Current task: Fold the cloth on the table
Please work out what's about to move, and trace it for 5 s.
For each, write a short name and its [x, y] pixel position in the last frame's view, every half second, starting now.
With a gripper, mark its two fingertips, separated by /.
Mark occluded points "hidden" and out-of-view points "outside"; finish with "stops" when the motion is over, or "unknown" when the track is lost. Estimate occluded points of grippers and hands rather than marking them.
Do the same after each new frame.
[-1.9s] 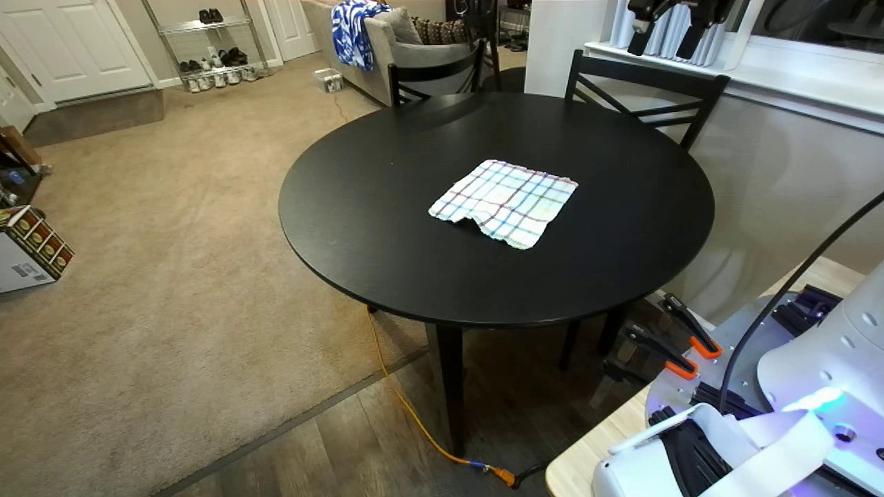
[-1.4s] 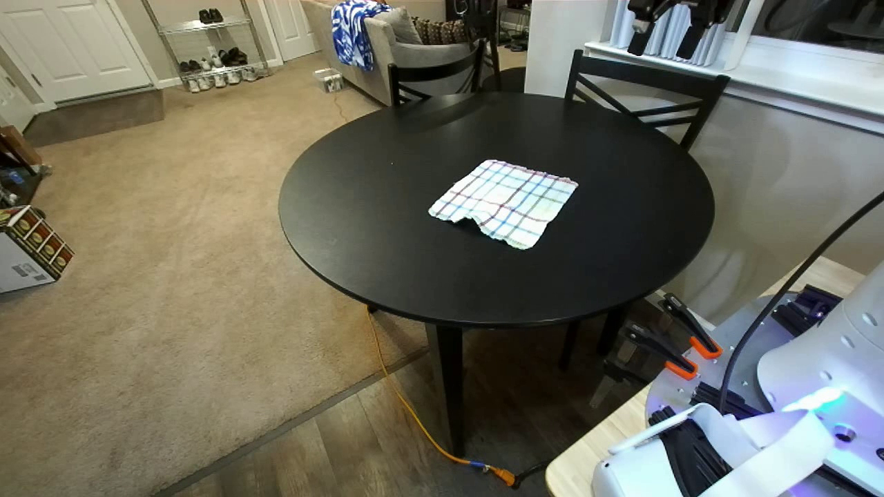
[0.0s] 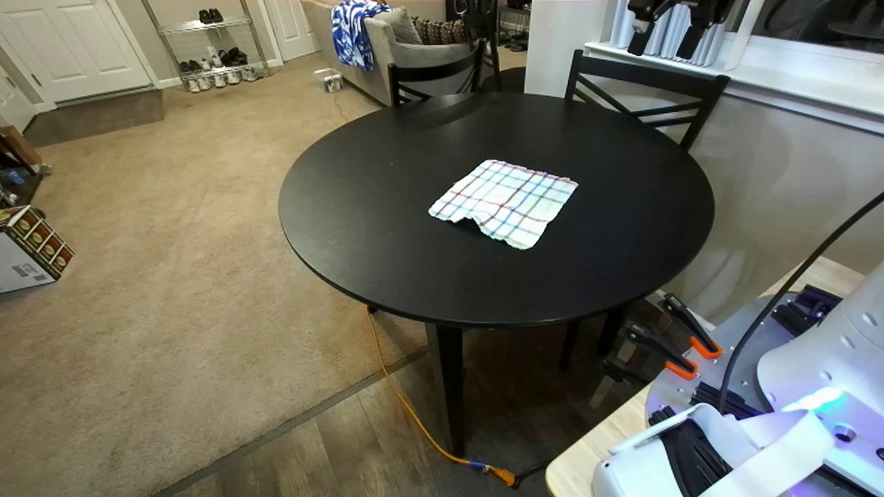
gripper: [682, 58]/[636, 56] [682, 58]/[636, 56] [682, 58]/[636, 56] [682, 58]/[636, 56] [682, 58]/[636, 56] [682, 58]/[636, 56] [682, 58]/[636, 56] [677, 58]/[631, 57] [579, 91]/[537, 100] [525, 116]/[486, 133] [506, 119]/[469, 136]

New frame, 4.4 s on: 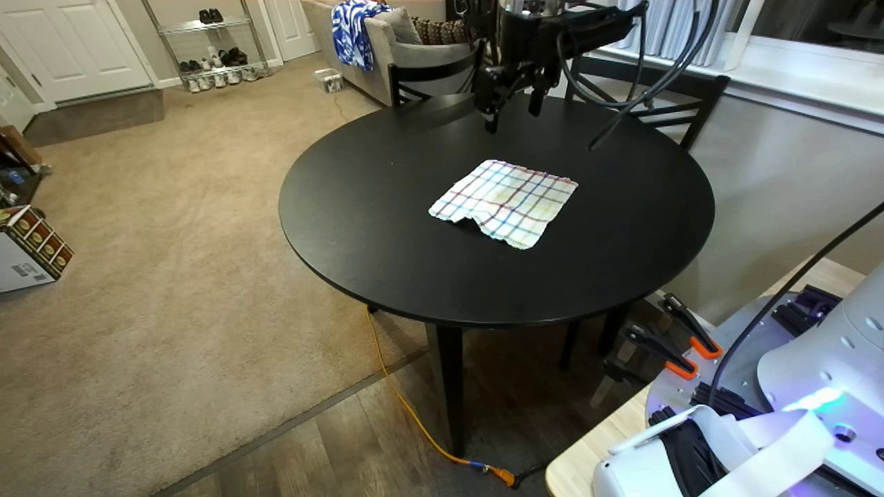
gripper: [532, 115]/[492, 131] [507, 120]/[469, 137] [506, 119]/[469, 136] [506, 118]/[469, 135] [506, 118]/[469, 136] [492, 131]/[457, 153] [483, 155]/[453, 182] [486, 172]/[458, 199] [486, 183]/[462, 212] [484, 180]/[462, 210] [488, 188]/[468, 218]

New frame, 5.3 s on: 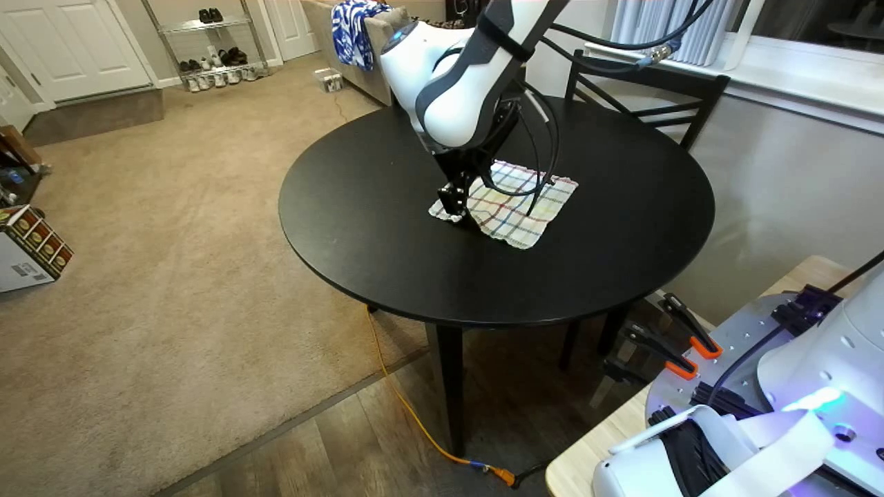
gripper: [489, 187]/[469, 218] [486, 188]/[465, 216] [479, 195]/[457, 222] [478, 194]/[455, 222] [492, 186]/[470, 214] [488, 189]/[466, 216] [490, 193]/[469, 221] [495, 197]/[475, 226] [494, 190]/[476, 220] [493, 196]/[481, 218] [492, 206]/[488, 213]

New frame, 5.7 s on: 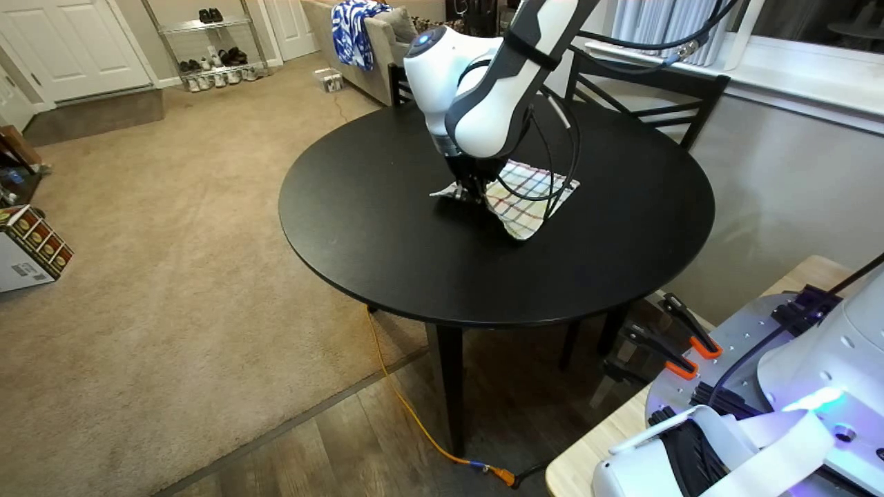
white plaid cloth: [508, 195] [506, 191] [503, 187] [502, 182] [500, 180] [501, 175] stops
gripper: [483, 204]/[483, 205] [475, 205]/[474, 206] [472, 187]/[471, 187] [476, 172]/[475, 172] [473, 171]/[473, 171] [486, 165]/[485, 165] [491, 162]/[490, 162] [494, 160]/[493, 160] [497, 157]/[497, 157] [497, 157]/[496, 157] [509, 150]/[508, 151]

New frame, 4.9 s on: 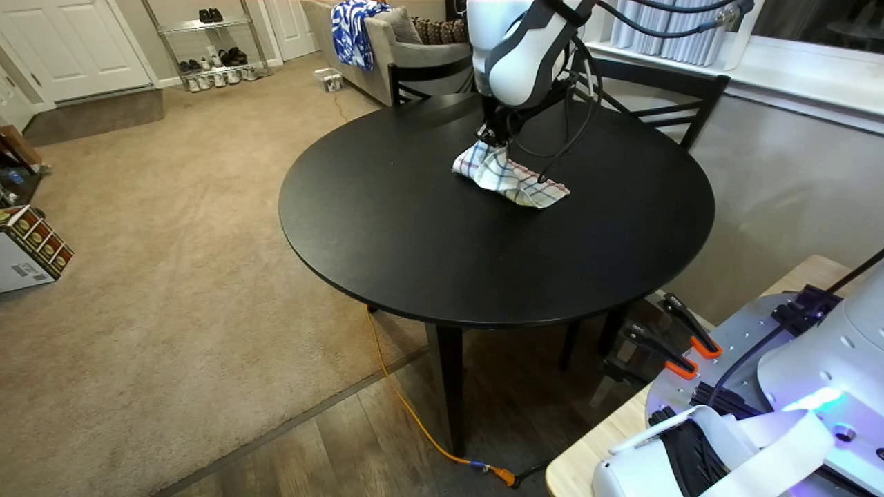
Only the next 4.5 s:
gripper: [505, 151]/[505, 152] [519, 154]/[518, 155] [524, 156]/[516, 162] [537, 139]/[515, 159] [529, 143]/[497, 166] [514, 160]/[479, 176] [515, 160]/[481, 176] [505, 174]/[487, 183] [497, 182]/[496, 182] [500, 179]/[500, 179]

